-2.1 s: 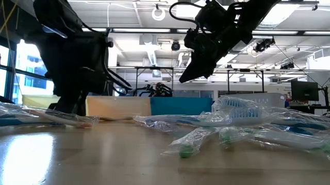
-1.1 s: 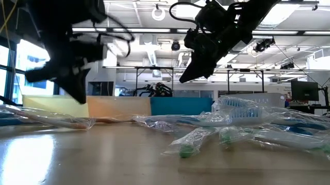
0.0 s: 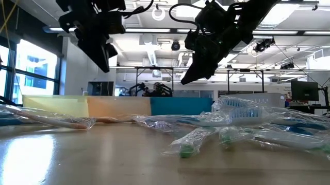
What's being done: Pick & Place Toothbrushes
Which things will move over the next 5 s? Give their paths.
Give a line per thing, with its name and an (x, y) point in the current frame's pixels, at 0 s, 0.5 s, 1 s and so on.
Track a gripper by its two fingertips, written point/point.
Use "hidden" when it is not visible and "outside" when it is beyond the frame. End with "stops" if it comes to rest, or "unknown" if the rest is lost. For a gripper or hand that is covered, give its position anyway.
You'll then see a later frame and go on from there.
wrapped orange toothbrush: (107, 119) (107, 119) (107, 119) (107, 119) (107, 119) (107, 119) (107, 119) (108, 118) (108, 112) (103, 78) (96, 64)
robot's left gripper: (106, 71)/(106, 71) (110, 78)/(105, 75) (111, 79)/(106, 77) (103, 103)/(98, 102) (105, 114)/(100, 113) (109, 114)/(104, 113) (104, 120)/(100, 120) (103, 120)/(103, 120) (108, 112)/(108, 112) (103, 71)/(103, 71) (97, 60)/(97, 60)

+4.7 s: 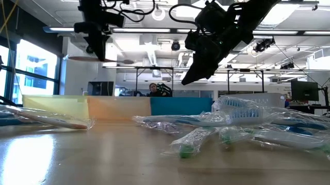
wrapped orange toothbrush: (100, 60) (93, 67) (80, 94) (77, 104) hidden hidden hidden hidden hidden hidden hidden
robot's left gripper: (102, 61)/(102, 61) (94, 68)/(94, 68) (81, 95)/(81, 95) (77, 98)/(78, 98) (77, 97)/(79, 98) (80, 96)/(85, 97) (99, 89)/(101, 91) (115, 75)/(112, 77) (119, 71)/(115, 74) (110, 67)/(103, 69) (100, 43)/(92, 45)
robot's right gripper: (182, 83)/(182, 83) (182, 83)/(182, 83) (182, 83)/(182, 83) (182, 83)/(182, 83) (182, 83)/(182, 83) (182, 83)/(182, 83) (182, 83)/(182, 83) (182, 83)/(182, 83) (182, 83)/(182, 83) (182, 83)/(182, 83) (176, 76)/(176, 76)

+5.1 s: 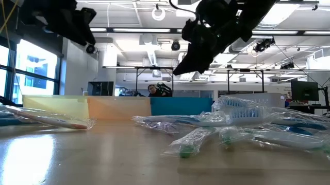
wrapped blue toothbrush: (283, 116) (283, 116) (283, 116) (283, 116) (283, 116) (283, 116) (283, 116) (283, 117) (283, 119) (282, 111) (279, 89)
robot's left gripper: (93, 44)/(86, 45) (73, 56)/(64, 53) (103, 37)/(95, 39) (112, 39)/(106, 41) (117, 49)/(112, 51) (123, 42)/(120, 45) (124, 43)/(120, 45) (121, 48)/(118, 49) stops
robot's right gripper: (174, 73)/(174, 73) (174, 73)/(174, 73) (173, 72)/(173, 72) (179, 60)/(179, 60) (222, 59)/(222, 59) (246, 36)/(246, 36) (267, 33)/(265, 39) (308, 77)/(298, 88) outside outside outside

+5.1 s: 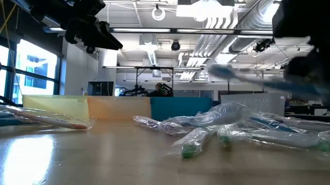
wrapped blue toothbrush: (278, 85) (222, 24) (189, 13) (171, 12) (168, 20) (168, 21) (168, 22) (168, 22) (163, 25) (146, 49) hidden
robot's left gripper: (122, 47)/(118, 48) (128, 33)/(126, 33) (132, 9)/(131, 6) (141, 8)/(141, 4) (155, 7)/(155, 3) (164, 3)/outside (164, 3)/outside (164, 1)/(164, 0) (162, 4)/(162, 4) (148, 37)/(148, 37) (128, 72)/(128, 72)
robot's right gripper: outside (229, 36)/(228, 37) (185, 16)/(186, 17) (168, 18)/(169, 19) (165, 23)/(166, 24) (165, 26)/(166, 26) (165, 27)/(166, 28) (165, 29)/(166, 29) (165, 21)/(170, 25) (177, 24)/(182, 28) (179, 31)/(183, 33)

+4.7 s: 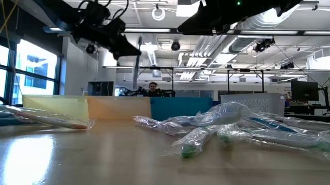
robot's left gripper: (139, 54)/(139, 54) (125, 75)/(125, 75) (121, 79)/(121, 79) (119, 80)/(120, 79) (125, 71)/(127, 72) (133, 60)/(133, 60) (127, 41)/(127, 41) (125, 44)/(125, 44) stops
robot's right gripper: (179, 29)/(183, 32) (179, 31)/(183, 34) (179, 31)/(183, 34) (179, 31)/(183, 34) (179, 31)/(183, 34) (179, 32)/(184, 35) (193, 52)/(197, 54) (264, 79)/(263, 83) (310, 90)/(307, 94) (325, 118)/(326, 120) (329, 137)/outside

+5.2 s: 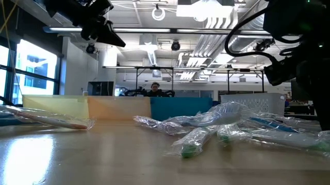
wrapped pale purple toothbrush: (305, 124) (305, 122) (296, 109) (253, 74) (208, 44) (179, 30) (173, 47) (175, 76) (180, 88) (183, 94) hidden
robot's right gripper: (329, 139)/outside outside (322, 122)/(322, 122) (254, 77)/(254, 77) (199, 45)/(199, 46) (184, 43)/(184, 44) (176, 54)/(176, 55) (179, 85)/(179, 85) (189, 100)/(189, 100) (188, 101)/(191, 101) (182, 92)/(188, 94)

